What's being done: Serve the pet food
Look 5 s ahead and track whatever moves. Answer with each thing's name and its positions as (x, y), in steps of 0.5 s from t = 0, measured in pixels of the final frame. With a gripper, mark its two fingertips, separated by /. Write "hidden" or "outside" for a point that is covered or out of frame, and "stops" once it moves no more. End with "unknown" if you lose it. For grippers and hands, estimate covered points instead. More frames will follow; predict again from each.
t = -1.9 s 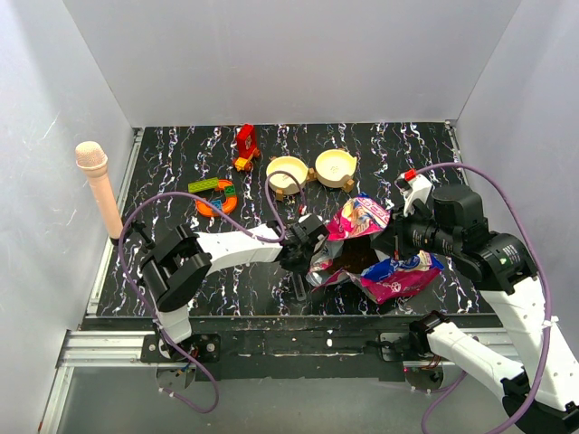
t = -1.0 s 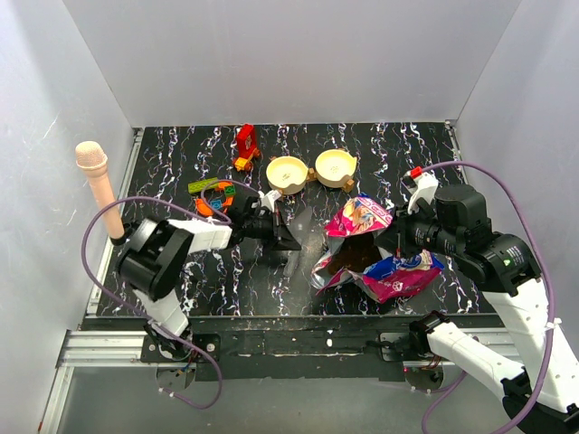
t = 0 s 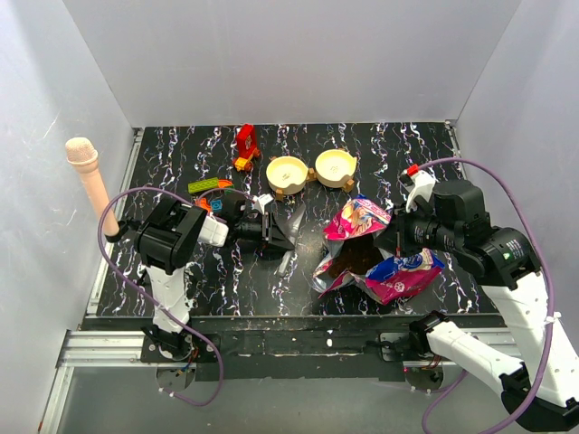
clear plastic scoop: (292, 237) (290, 235) (293, 234) (308, 237) (305, 236) (303, 237) (301, 239) (300, 239) (302, 239) (304, 239) (307, 239)
robot's left gripper: (291, 250)/(293, 248) (290, 250)/(295, 247) (289, 247)/(291, 246) (310, 250)/(311, 249) (304, 252)/(309, 249) (298, 249)/(306, 246) (290, 240)/(307, 235) (288, 240)/(309, 246) (281, 245)/(292, 250) (295, 243)/(302, 247) (295, 251)/(298, 252)

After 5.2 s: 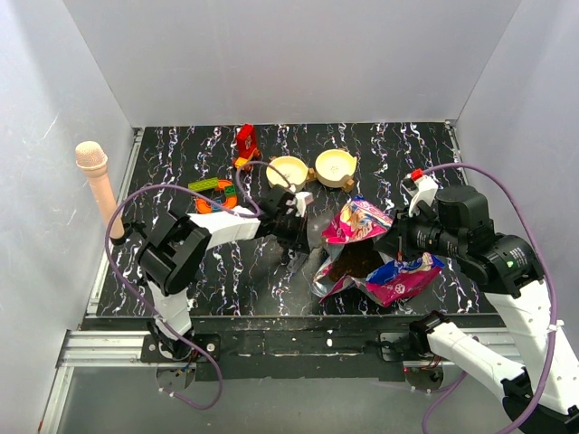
clear plastic scoop: (308, 239) (310, 237) (307, 238) (306, 238) (307, 240) (309, 246) (309, 244) (307, 204) (305, 230) (308, 239) (337, 240)
pink pet food bag: (377, 254) (377, 254) (377, 254) (377, 254) (377, 254) (377, 254) (378, 253) (379, 250) (375, 241) stops
robot's left gripper: (307, 252)/(308, 252) (310, 249)/(310, 248) (304, 252)/(307, 249) (292, 247)/(303, 241) (292, 250)/(317, 256) (297, 250)/(313, 255) (301, 253)/(307, 255) (296, 222)/(302, 221) (301, 251)/(307, 246) (294, 263)/(299, 257) (329, 250)/(334, 245)
robot's right gripper: (374, 244)/(374, 244) (374, 244)/(374, 244) (374, 244)/(374, 244) (373, 245)/(373, 245) (374, 245)/(374, 245) (374, 245)/(374, 245) (376, 242)/(376, 242) (381, 218)/(381, 218) (374, 200)/(374, 200) (372, 204)/(372, 204) (368, 214)/(368, 214)

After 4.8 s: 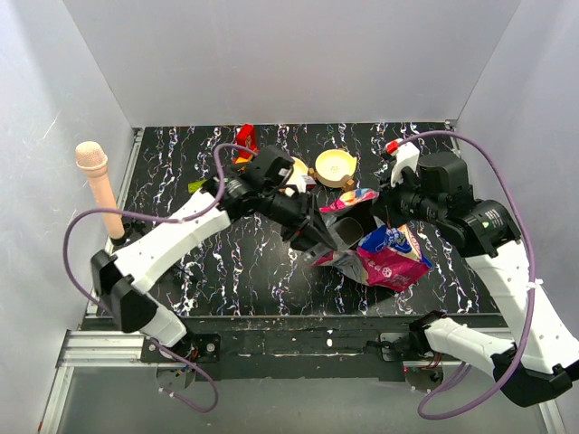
clear plastic scoop: (337, 238) (337, 242) (340, 244) (354, 245) (359, 245) (357, 245) (356, 244) (356, 243) (352, 242) stops
pink pet food bag: (375, 242) (371, 246) (373, 246) (381, 246) (388, 246) stops
robot's left gripper: (330, 254)/(336, 249) (320, 261)/(326, 257) (315, 269)/(321, 266) (356, 256)/(361, 253) (353, 260)/(355, 257) (338, 259)/(341, 256) (343, 253)/(346, 250) (340, 256)/(343, 253) (335, 253)/(338, 250) (325, 252)/(327, 249) (330, 257)/(333, 254)
robot's right gripper: (370, 208)/(370, 208) (365, 220)/(365, 220) (362, 226)/(362, 226) (372, 229)/(372, 229) (391, 227)/(391, 227) (397, 224)/(397, 224) (399, 223)/(399, 223) (398, 223)/(398, 223) (398, 221)/(398, 221) stops

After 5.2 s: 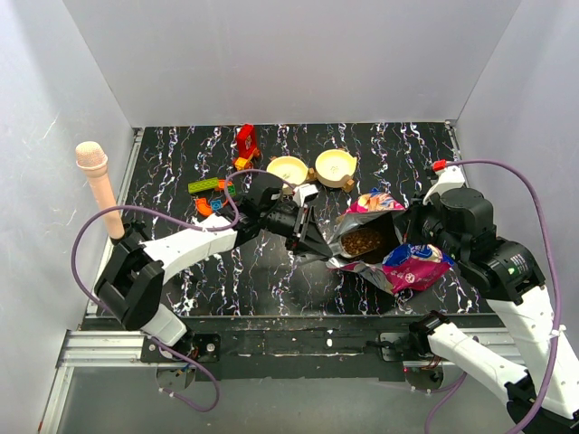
clear plastic scoop: (348, 244) (346, 243) (343, 242) (337, 236) (331, 207) (321, 167) (300, 151) (294, 154) (305, 166) (309, 174) (318, 174)
pink pet food bag: (389, 245) (389, 245) (389, 246) (391, 246) (395, 250) (398, 256) (398, 258) (398, 259) (398, 260) (397, 263) (397, 265)
peach toy microphone: (100, 188) (100, 188) (100, 188) (100, 188) (100, 188) (100, 188) (93, 184) (87, 182) (91, 184) (95, 185) (100, 188)
robot's left gripper: (329, 258)/(332, 255) (326, 258)/(328, 254) (321, 257)/(322, 254) (314, 260)/(314, 258) (308, 225)/(308, 222) (314, 184)/(315, 180) (291, 166)/(291, 162) (283, 170)/(283, 166) (301, 184)/(302, 180) (304, 187)/(306, 183) (314, 186)/(316, 182)
robot's right gripper: (396, 218)/(396, 218) (398, 220)/(398, 220) (398, 220)/(398, 220) (404, 218)/(404, 218) (420, 223)/(420, 223) (424, 231)/(424, 231) (425, 236)/(425, 236) (424, 236)/(424, 236) (423, 237)/(423, 237) (427, 242)/(427, 242) (429, 244)/(429, 244)

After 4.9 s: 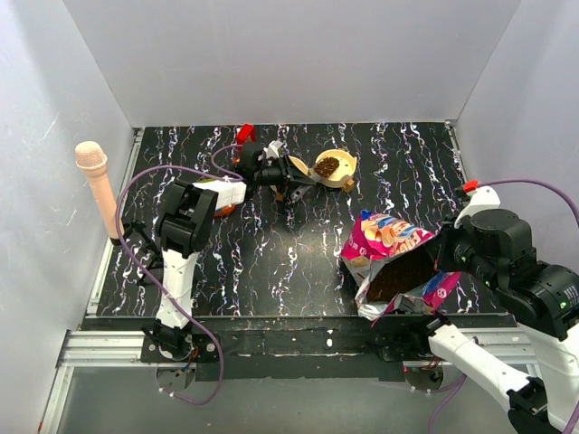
clear plastic scoop: (318, 175) (320, 174) (322, 171) (324, 165) (326, 161) (330, 160) (332, 159) (330, 158) (329, 156) (329, 155) (329, 174)
pink pet food bag: (397, 265) (397, 265) (397, 266) (397, 266) (397, 266) (397, 266) (397, 266) (397, 265) (397, 265) (398, 260) (388, 245)
robot's left gripper: (313, 188)/(315, 184) (317, 185)/(320, 181) (322, 181)/(324, 175) (324, 172)/(326, 166) (328, 167)/(329, 161) (340, 170)/(341, 163) (339, 167)/(340, 160) (335, 162)/(336, 156) (335, 156)/(336, 149) (335, 155)/(336, 148) (326, 184)/(330, 177)
robot's right gripper: (429, 244)/(429, 244) (429, 245)/(429, 245) (428, 244)/(428, 244) (427, 244)/(427, 244) (426, 242)/(426, 242) (426, 241)/(426, 241) (425, 241)/(425, 241) (423, 239)/(423, 239) (422, 236)/(422, 236) (415, 225)/(415, 225) (404, 196)/(404, 196)

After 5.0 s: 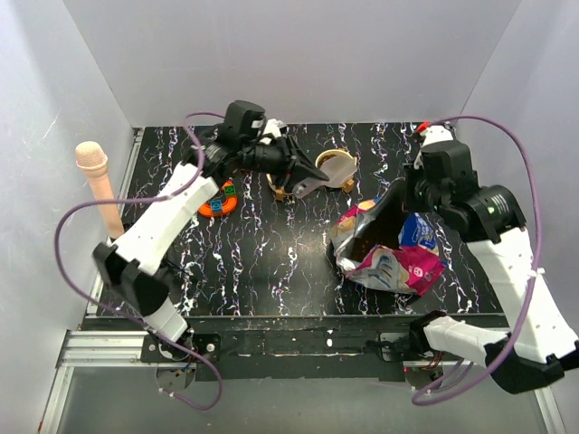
clear plastic scoop: (329, 175) (323, 202) (341, 238) (349, 238) (366, 234) (380, 231) (371, 237) (364, 239) (365, 240) (365, 235) (360, 234)
pink pet food bag: (387, 244) (381, 236) (382, 240) (378, 243) (389, 244) (397, 244) stops
robot's left gripper: (324, 186)/(328, 179) (310, 232)/(316, 229) (334, 243)/(341, 240) (327, 253)/(334, 249) (361, 250)/(367, 246) (379, 251)/(383, 248) (363, 248)/(367, 246) (344, 251)/(348, 248) (349, 253)/(354, 250) (346, 244)/(350, 240) (338, 243)/(340, 239)
robot's right gripper: (403, 194)/(403, 194) (391, 186)/(391, 186) (390, 193)/(390, 193) (379, 204)/(379, 204) (377, 210)/(377, 210) (393, 218)/(393, 218) (405, 211)/(405, 211) (408, 213)/(408, 213) stops

